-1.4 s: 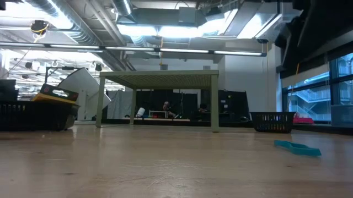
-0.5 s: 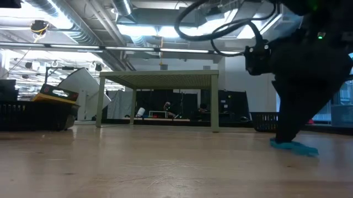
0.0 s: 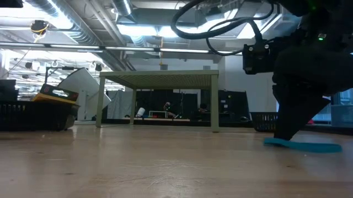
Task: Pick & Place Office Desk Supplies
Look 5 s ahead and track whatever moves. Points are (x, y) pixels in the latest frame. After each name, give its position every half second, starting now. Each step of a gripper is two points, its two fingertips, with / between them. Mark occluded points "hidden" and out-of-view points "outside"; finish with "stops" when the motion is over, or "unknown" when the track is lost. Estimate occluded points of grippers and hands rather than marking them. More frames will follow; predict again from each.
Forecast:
robot's left gripper: outside (31, 45)/(24, 42) (102, 10)/(101, 5) outside outside outside outside outside outside outside outside
robot's right gripper: (279, 148)/(279, 148) (260, 114)/(260, 114) outside outside outside outside outside outside/(215, 8) (270, 11)/(257, 39) (267, 18)/(255, 42) outside/(333, 55)

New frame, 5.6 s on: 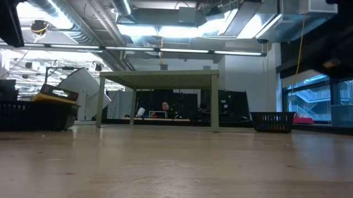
robot's left gripper: (18, 46)/(14, 44) (29, 44)/(24, 43) (29, 44)/(24, 42) (68, 29)/(67, 28) outside outside outside outside outside (56, 39)/(56, 38) outside
robot's right gripper: outside outside outside (345, 124)/(342, 123) (183, 10)/(183, 10) outside outside outside outside outside outside

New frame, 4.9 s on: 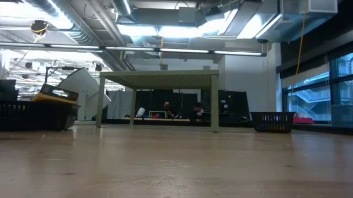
yellow cable: hidden hidden hidden hidden hidden hidden hidden hidden (308, 99) (186, 77) (157, 9)
robot's left gripper: outside outside outside outside (48, 33)/(44, 26) (87, 31)/(91, 25) (88, 31)/(93, 25) (90, 30)/(94, 24) (92, 28)/(97, 22) (109, 11)/(113, 5) outside
robot's right gripper: outside outside outside outside outside outside outside outside (296, 83)/(296, 83) outside outside

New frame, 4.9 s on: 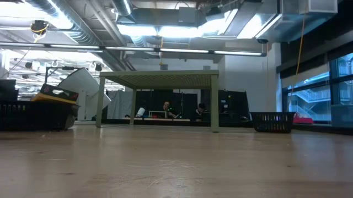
yellow cable: (160, 9) (147, 12) (149, 36) (146, 36) (78, 67) (9, 99) hidden hidden hidden hidden hidden
robot's left gripper: outside outside outside outside outside (31, 20)/(31, 20) outside outside outside (54, 58)/(54, 58) (135, 17)/(134, 13)
robot's right gripper: outside outside outside outside outside outside outside outside outside outside (288, 12)/(288, 13)

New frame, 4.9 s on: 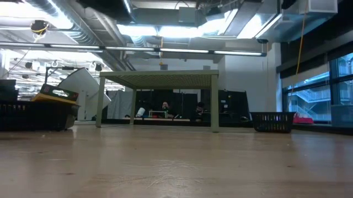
robot's left gripper: (128, 23)/(127, 20) (136, 15)/(135, 11) (136, 15)/(135, 11) (136, 15)/(135, 11) (136, 15)/(135, 11) (135, 15)/(134, 12) (133, 14)/(132, 10) stops
robot's right gripper: (285, 8)/(285, 8) (323, 62)/(323, 62) outside outside outside outside/(345, 123) outside outside outside outside (348, 129)/(329, 137)

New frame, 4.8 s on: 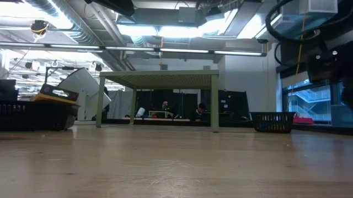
flat yellow and green box: hidden hidden (342, 144) (333, 143) (317, 142) (307, 141) (307, 141) (304, 141) (287, 140) stops
robot's left gripper: (133, 14)/(131, 10) (134, 14)/(132, 10) (171, 17)/(173, 13) (211, 57)/(222, 48) (213, 65)/(224, 56) (231, 113)/(245, 105) (234, 113)/(248, 105) (236, 112)/(249, 105) (232, 128)/(247, 123) (236, 133)/(251, 127) (241, 136)/(252, 131)
robot's right gripper: outside outside/(311, 94) outside outside outside outside outside outside/(343, 139) (317, 136)/(309, 134) (303, 132)/(296, 131) (297, 129)/(290, 129)

